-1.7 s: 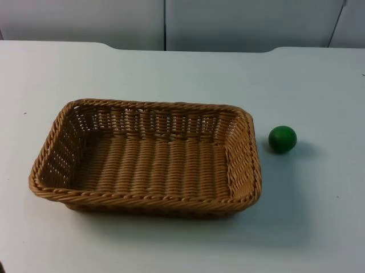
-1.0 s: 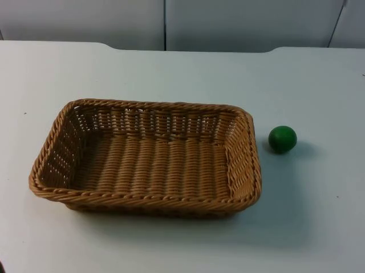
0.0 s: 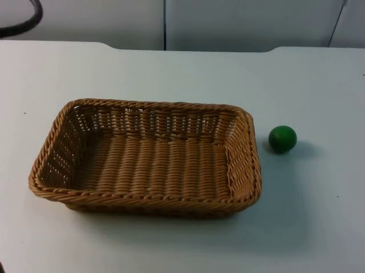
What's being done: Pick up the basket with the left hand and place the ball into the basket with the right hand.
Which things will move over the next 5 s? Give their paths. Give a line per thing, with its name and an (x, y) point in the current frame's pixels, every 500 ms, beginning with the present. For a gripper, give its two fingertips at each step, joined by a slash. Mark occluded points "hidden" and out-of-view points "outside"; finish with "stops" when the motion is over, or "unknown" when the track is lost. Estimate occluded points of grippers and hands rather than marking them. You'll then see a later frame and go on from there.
brown wicker basket: (147, 158) (147, 158) (147, 158) (147, 158) (145, 157) (142, 148) (142, 131) (143, 122) (144, 115) (144, 115) (152, 118)
robot's left gripper: outside (35, 149)/(35, 149) (43, 109)/(74, 115) (51, 130)/(80, 137) (58, 154)/(70, 156) (55, 149)/(63, 148) (58, 117)/(65, 115) (56, 130)/(62, 126) (54, 127)/(60, 123) (54, 127)/(60, 123) (64, 133)/(70, 129)

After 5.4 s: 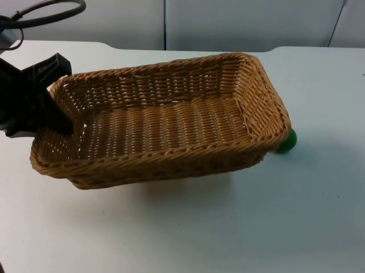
brown wicker basket: (160, 122) (160, 123) (160, 125) (159, 126) (159, 126) (156, 133) stops
green ball: (282, 139) (282, 139) (282, 139) (282, 139) (282, 139) (282, 139) (290, 121) (298, 102) (293, 83) (237, 60) (180, 38)
robot's right gripper: outside outside outside outside (317, 109)/(345, 108) (276, 129)/(301, 123) (273, 152)/(297, 147) (274, 146)/(293, 142) (299, 62)/(321, 57) (223, 2)/(242, 12) (161, 39)/(184, 40)

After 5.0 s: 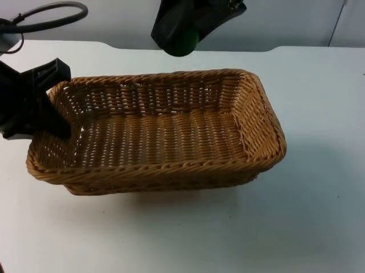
brown wicker basket: (156, 132) (156, 132) (157, 141) (158, 143) (157, 145) (147, 149) (141, 155) (143, 158) stops
green ball: (180, 38) (173, 110) (145, 138) (147, 136) (145, 136) (136, 149) (132, 160) (133, 164) stops
robot's left gripper: (64, 138)/(70, 135) (64, 138)/(70, 134) (64, 143)/(70, 140) (65, 145)/(71, 141) (65, 145)/(71, 142) (53, 137)/(59, 134) (59, 160)/(67, 157) (33, 123)/(71, 115) outside outside outside
robot's right gripper: (161, 39)/(184, 40) (156, 111)/(177, 109) (126, 145)/(147, 140) (129, 144)/(150, 138) (122, 57)/(148, 54) outside outside outside outside outside outside

